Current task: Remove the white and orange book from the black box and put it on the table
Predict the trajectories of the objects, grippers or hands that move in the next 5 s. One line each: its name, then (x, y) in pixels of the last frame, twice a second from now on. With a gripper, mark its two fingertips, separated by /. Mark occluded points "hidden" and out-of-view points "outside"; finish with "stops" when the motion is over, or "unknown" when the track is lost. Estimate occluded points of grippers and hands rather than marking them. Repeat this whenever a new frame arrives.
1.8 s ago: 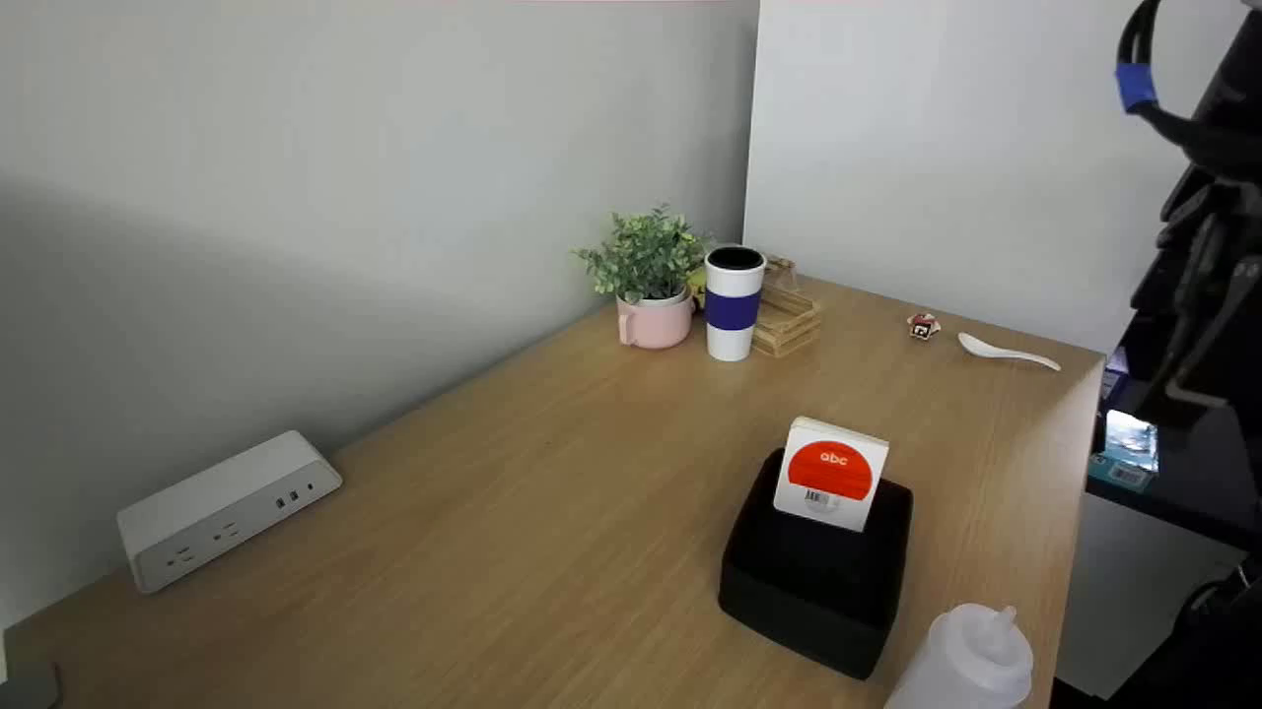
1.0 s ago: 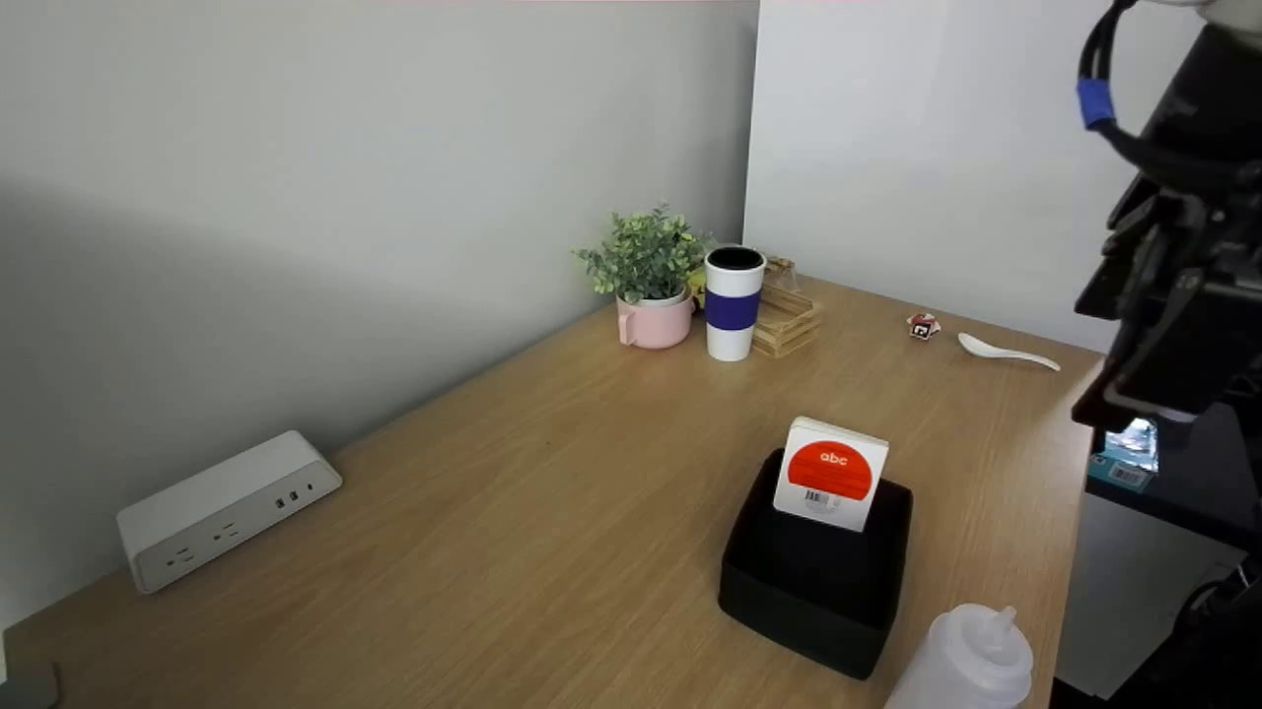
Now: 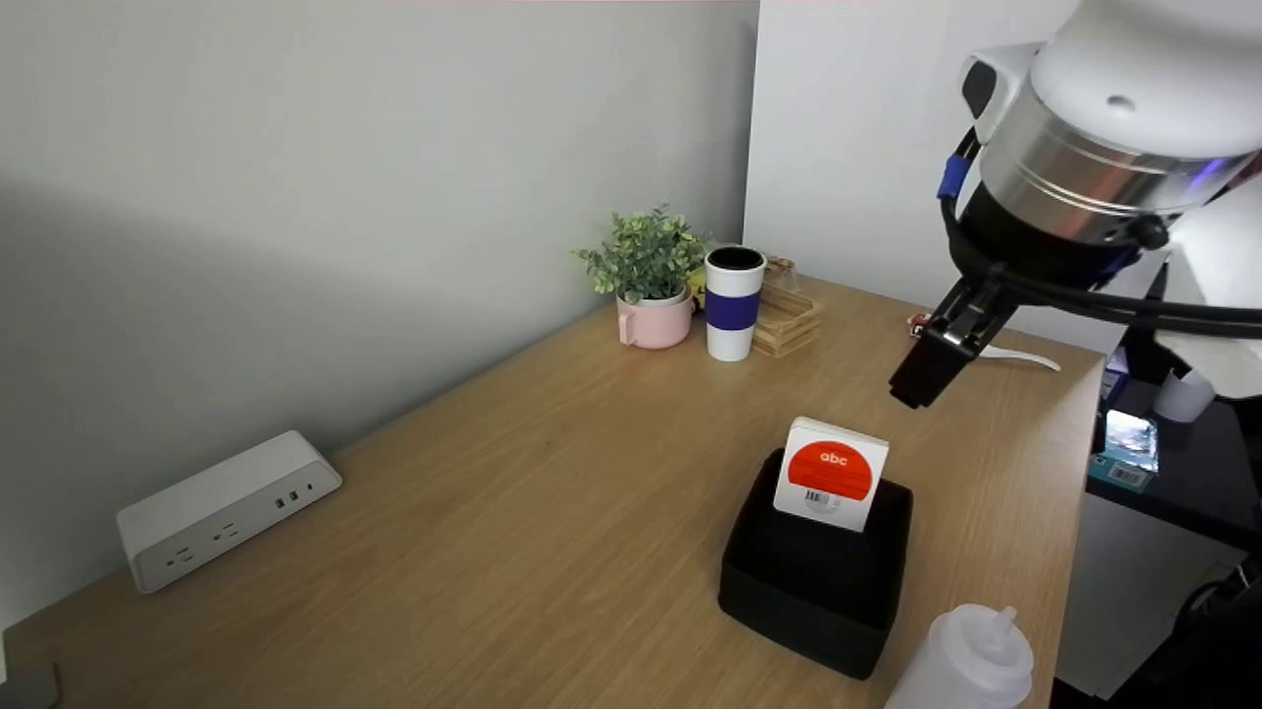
gripper: (959, 323)/(905, 396) (909, 306)/(887, 380) (858, 334)/(861, 402) (863, 343)/(866, 410) (886, 364)/(894, 429) (887, 358)/(908, 421) (865, 371)/(888, 431) (843, 375)/(868, 430) (803, 397)/(828, 447) (838, 417)/(851, 465) (859, 414)/(881, 463)

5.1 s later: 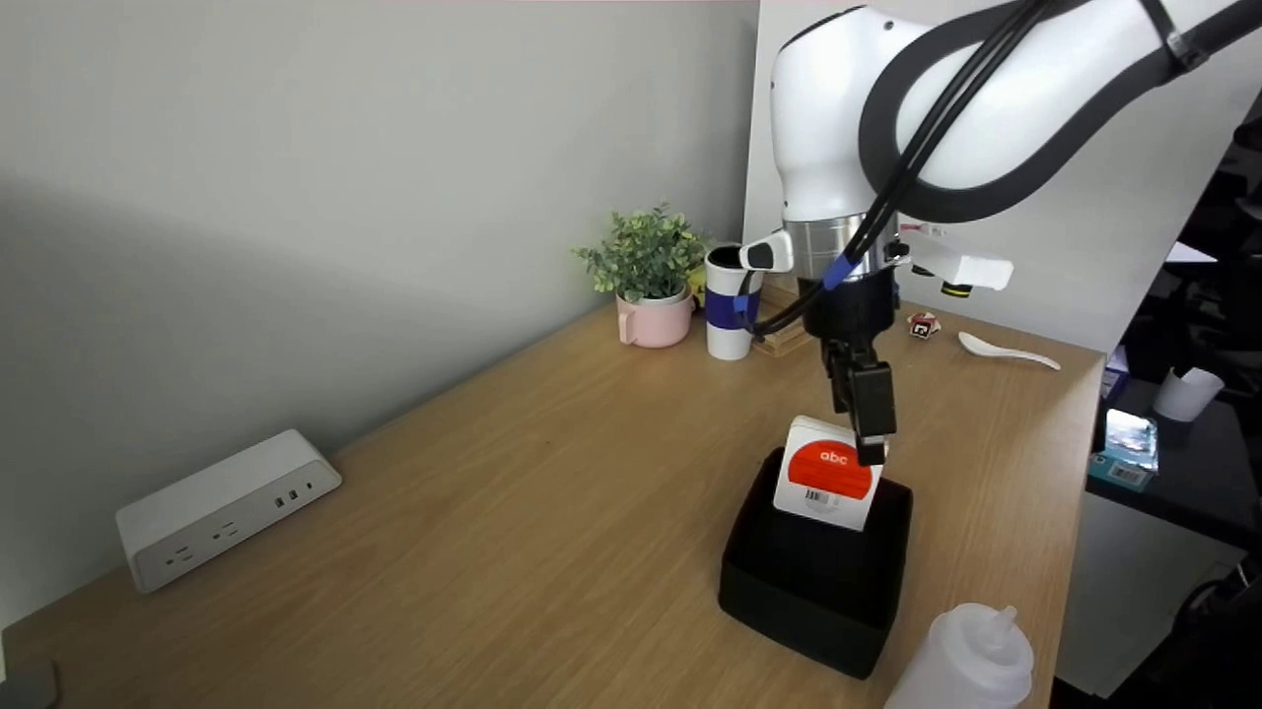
gripper: (846, 415)/(871, 463) (795, 425)/(826, 469) (793, 432)/(819, 476) (822, 431)/(837, 476) (854, 432)/(869, 477) (867, 426)/(885, 469) (850, 421)/(872, 460) (827, 429)/(850, 466) (821, 436)/(842, 469) (825, 451)/(833, 464) (832, 466)/(835, 471)

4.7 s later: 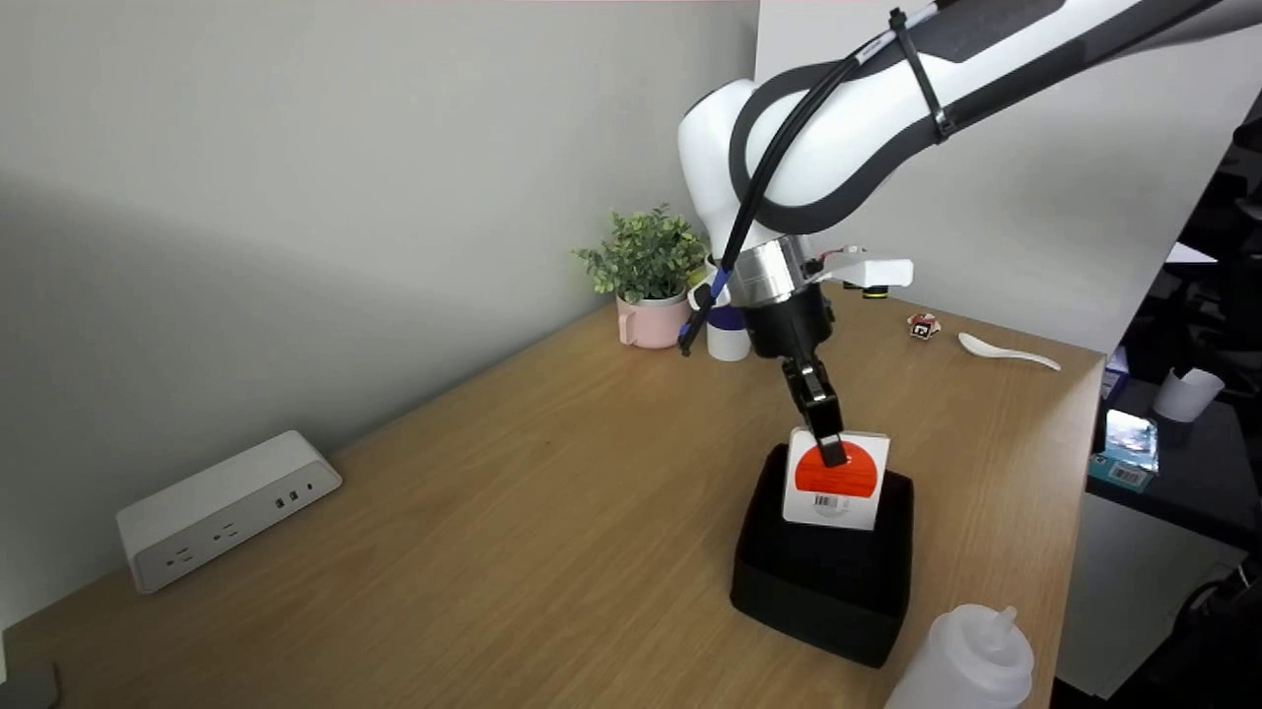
white and orange book: (834, 479) (835, 487) (842, 485) (861, 449) (875, 409) (877, 408) (880, 399) (888, 378) (902, 386) (894, 401) (879, 416)
gripper: (832, 459)/(835, 464) (829, 473)/(832, 479) (837, 464)/(839, 470) (855, 427)/(857, 435) (876, 382)/(877, 389) (876, 384)/(877, 391) (877, 382)/(877, 389) (889, 354)/(886, 359) (908, 357)/(903, 363) (890, 392)/(885, 399) (877, 400)/(872, 406)

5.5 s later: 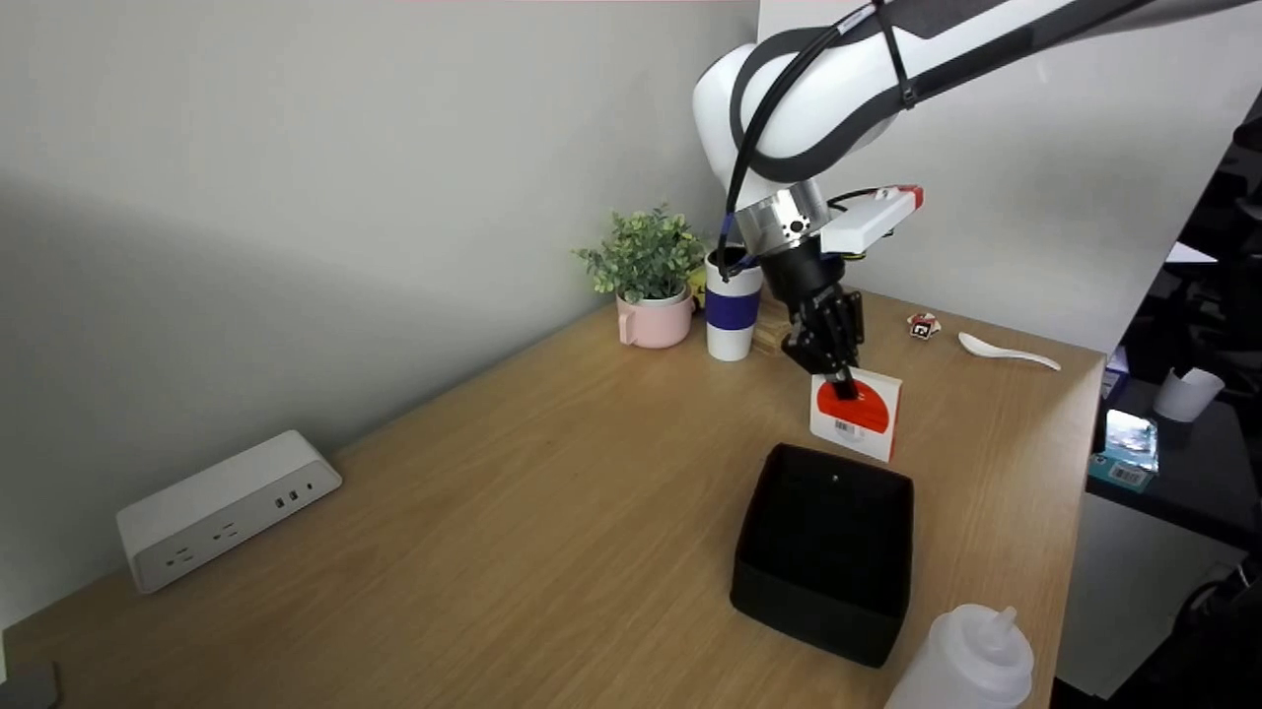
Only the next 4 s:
white and orange book: (856, 414) (836, 408) (832, 418) stops
gripper: (856, 394)/(851, 400) (837, 390)/(833, 395) (833, 400)/(829, 405) (828, 405)/(825, 411) (834, 391)/(819, 414) (833, 366)/(806, 401) (849, 322)/(807, 358) (898, 298)/(845, 337) (902, 301)/(850, 340)

